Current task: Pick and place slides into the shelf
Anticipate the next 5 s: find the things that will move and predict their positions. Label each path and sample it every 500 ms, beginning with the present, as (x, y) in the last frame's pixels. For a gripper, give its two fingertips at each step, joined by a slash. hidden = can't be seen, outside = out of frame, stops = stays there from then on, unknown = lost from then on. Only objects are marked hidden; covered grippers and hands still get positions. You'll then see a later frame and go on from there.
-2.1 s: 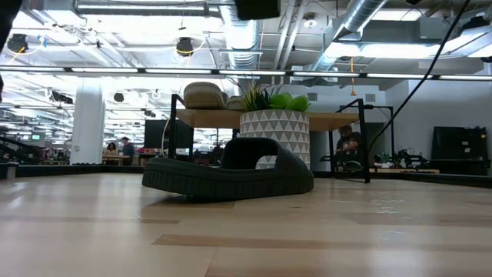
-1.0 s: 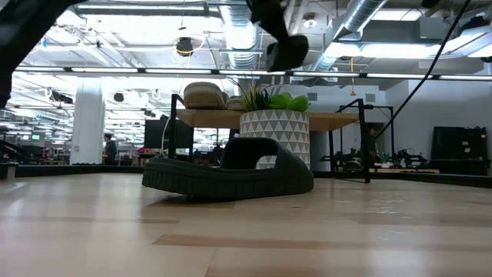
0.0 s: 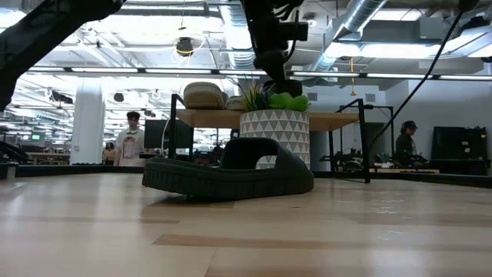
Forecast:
robot's left gripper: (284, 88)/(284, 88) (285, 87)/(285, 87) (284, 89)/(284, 89) (286, 98)/(286, 98) (285, 99)/(285, 99) (282, 101)/(281, 102) (281, 101)/(278, 104) (280, 101)/(276, 103) (280, 95)/(276, 97) (280, 92)/(276, 94) (277, 75)/(273, 79)
robot's right gripper: outside/(466, 11) outside/(490, 4) outside outside outside outside outside outside outside outside outside

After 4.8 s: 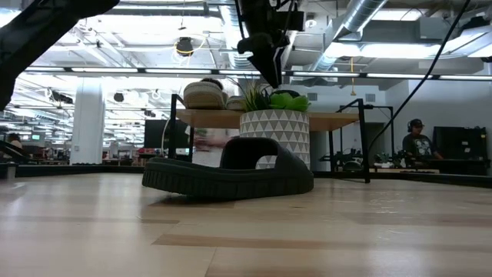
robot's left gripper: (280, 84)/(276, 87) (261, 37)/(257, 43) outside outside outside outside outside outside outside outside outside
robot's right gripper: outside outside/(447, 2) (404, 23)/(422, 43) outside/(381, 34) outside outside (281, 92)/(299, 106) (269, 61)/(272, 63) (228, 74)/(233, 76) (237, 100)/(238, 100) (241, 131)/(241, 131)

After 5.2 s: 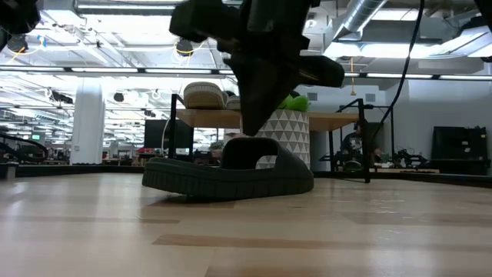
robot's right gripper: (248, 134)/(248, 134) (257, 136)/(257, 136) (260, 139)/(260, 139) (252, 141)/(252, 141) (246, 150)/(246, 150) (191, 88)/(191, 88) (215, 97)/(215, 97) (249, 97)/(257, 104) (238, 103)/(268, 119) (237, 93)/(262, 99) (244, 100)/(262, 103)

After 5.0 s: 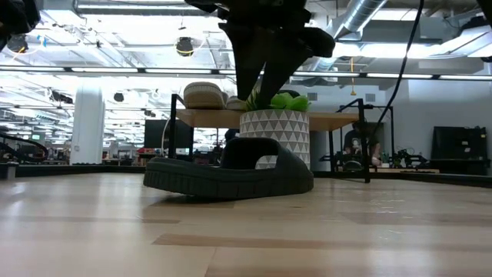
black slide sandal: (230, 172) (230, 172) (230, 172) (230, 172) (230, 172) (230, 171) (231, 170) (251, 146) (297, 88) (325, 34) (288, 0)
robot's left gripper: outside outside outside outside outside outside outside outside outside (17, 6)/outside (36, 4)/outside
robot's right gripper: (244, 100)/(262, 103) (253, 116)/(271, 118) (253, 117)/(271, 118) (251, 116)/(269, 118) (258, 139)/(274, 138) (266, 158)/(280, 154) (269, 159)/(270, 159) (291, 144)/(291, 144) (340, 71)/(340, 71) (344, 11)/(344, 11) outside

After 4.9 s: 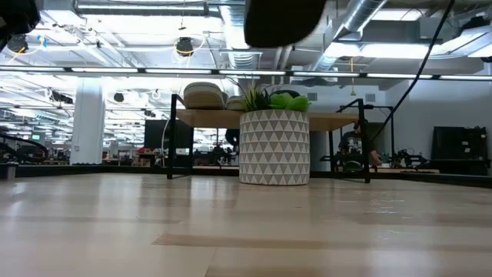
black slide sandal: (288, 0) (292, 0) (315, 3) (338, 6) (336, 34) (327, 69) (328, 86) (323, 97) (321, 101) stops
robot's left gripper: (30, 5)/outside outside (87, 4)/outside (105, 18)/outside (114, 26)/(118, 10) (113, 28)/(116, 11) (113, 29)/(116, 12) (112, 30)/(115, 13) stops
robot's right gripper: outside outside outside outside (344, 29)/(344, 29) (333, 59)/(333, 59) (334, 76)/(334, 76) (325, 94)/(325, 94) (323, 98)/(323, 98) (323, 98)/(323, 98) (328, 101)/(330, 98)

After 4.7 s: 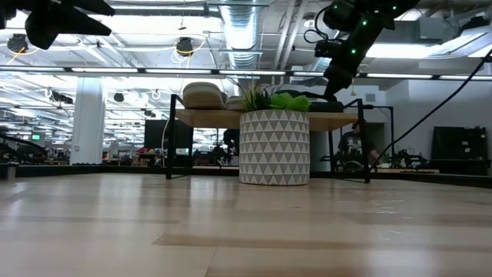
robot's left gripper: (112, 31)/(115, 15) (112, 32)/(114, 16) (112, 32)/(114, 16) (111, 33)/(113, 18) (111, 35)/(113, 19) (116, 29)/(120, 19) (120, 33)/(130, 30) (104, 35)/(115, 36) (93, 35)/(104, 34) stops
robot's right gripper: (324, 100)/(324, 98) (328, 102)/(330, 98) (327, 103)/(329, 97) (324, 93)/(326, 86) (330, 51)/(335, 49) (333, 26)/(333, 26) (292, 17)/(292, 17) (276, 41)/(276, 41) (252, 46)/(252, 46) (235, 54)/(235, 54) (222, 72)/(222, 72)

